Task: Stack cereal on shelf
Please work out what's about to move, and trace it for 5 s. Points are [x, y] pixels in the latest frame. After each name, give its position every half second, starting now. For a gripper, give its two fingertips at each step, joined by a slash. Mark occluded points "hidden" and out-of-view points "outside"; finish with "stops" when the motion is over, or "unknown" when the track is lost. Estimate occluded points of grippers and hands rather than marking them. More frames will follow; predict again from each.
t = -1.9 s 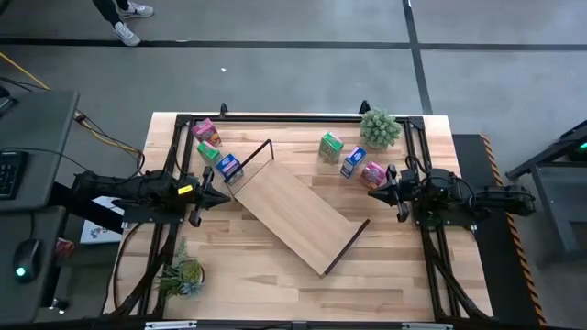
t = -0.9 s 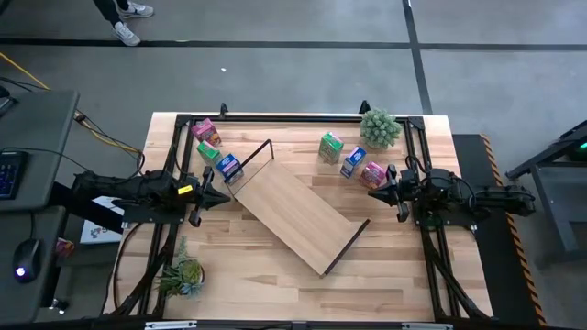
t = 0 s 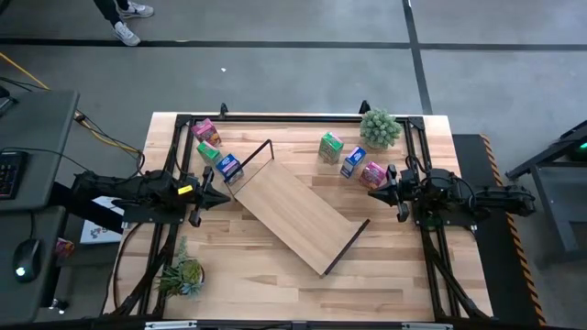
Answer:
robot's left gripper: [231, 200]/[231, 200] [231, 200]/[231, 200] [231, 200]/[231, 200] [231, 200]/[231, 200] [231, 200]/[231, 200] [231, 200]/[231, 200] [231, 200]/[231, 200] [201, 172]/[201, 172] [217, 127]/[222, 134] [192, 121]/[200, 135] [204, 140]/[201, 154]

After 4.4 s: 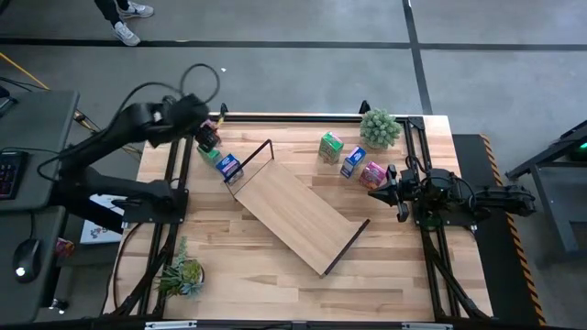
pink cereal box: [206, 134] hidden hidden hidden hidden hidden hidden hidden [216, 119] stops
robot's left gripper: [194, 115]/[206, 126] [200, 137]/[198, 151] [211, 142]/[204, 154] [212, 143]/[205, 155] [211, 145]/[204, 157] [208, 145]/[204, 153] [203, 119]/[200, 126] [243, 119]/[242, 127] [251, 187]/[247, 194] [248, 189]/[243, 195] [241, 186]/[236, 191]

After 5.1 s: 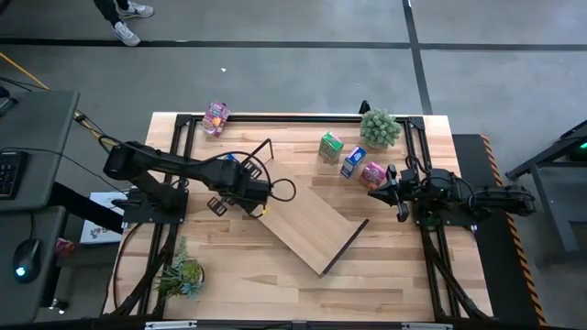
robot's left gripper: [241, 185]/[236, 190] [242, 185]/[236, 190] [244, 182]/[235, 191] [245, 178]/[236, 187] [251, 176]/[241, 186] [243, 176]/[234, 186] [249, 163]/[242, 175] [258, 120]/[261, 135] [242, 123]/[246, 137] [234, 130]/[237, 144] [240, 140]/[241, 154]
robot's right gripper: [368, 193]/[368, 193] [368, 193]/[368, 193] [368, 193]/[368, 193] [368, 193]/[368, 193] [368, 193]/[368, 193] [368, 193]/[368, 193] [368, 193]/[368, 193] [368, 193]/[368, 193] [368, 193]/[368, 193] [389, 164]/[389, 164] [344, 147]/[348, 142]

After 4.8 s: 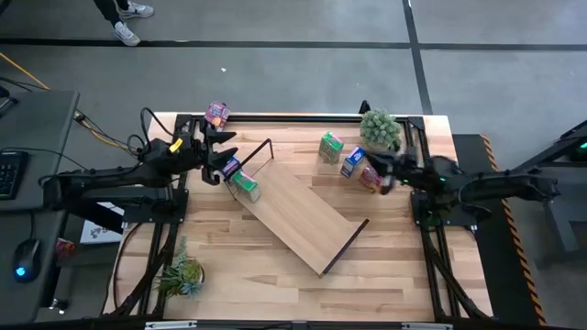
green cereal box: [330, 148] [330, 148] [330, 148] [330, 147] [330, 147] [316, 155] [289, 169] [279, 175] stops
robot's right gripper: [362, 153]/[363, 152] [332, 147]/[343, 137] [325, 150]/[337, 138] [326, 150]/[336, 138] [326, 152]/[335, 142] [318, 151]/[322, 146] [288, 175]/[293, 168] [280, 175]/[285, 169] stops

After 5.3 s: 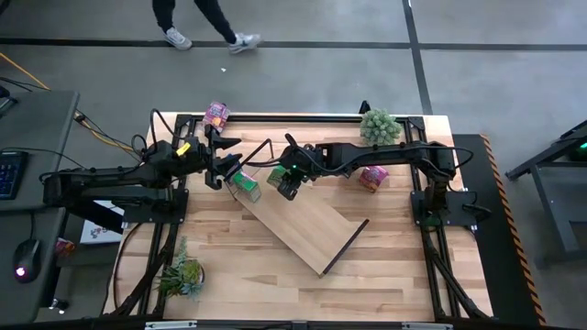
robot's right gripper: [282, 179]/[287, 172] [282, 179]/[287, 172] [275, 181]/[280, 174] [272, 181]/[279, 170] [271, 172]/[277, 159] [303, 176]/[304, 176] [300, 185]/[300, 185] [301, 190]/[301, 190] [302, 198]/[302, 198] [302, 197]/[302, 197] [297, 190]/[297, 190]

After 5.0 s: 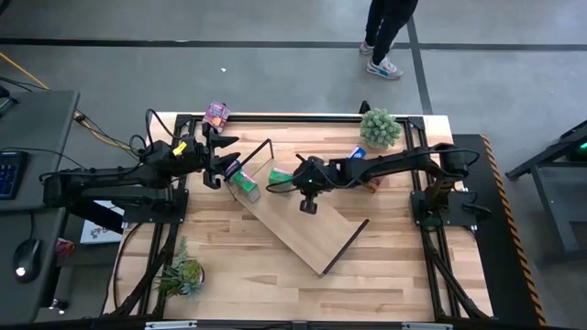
green cereal box: [281, 182] [273, 180] [267, 179] [266, 179] [266, 179] [265, 178] [264, 178] stops
robot's right gripper: [297, 190]/[297, 190] [286, 188]/[286, 188] [278, 188]/[278, 188] [277, 191]/[277, 191] [277, 192]/[277, 192] [277, 194]/[277, 194] [274, 187]/[274, 187] [270, 185]/[270, 185] [270, 182]/[270, 182] [275, 184]/[275, 184] [313, 175]/[313, 175]

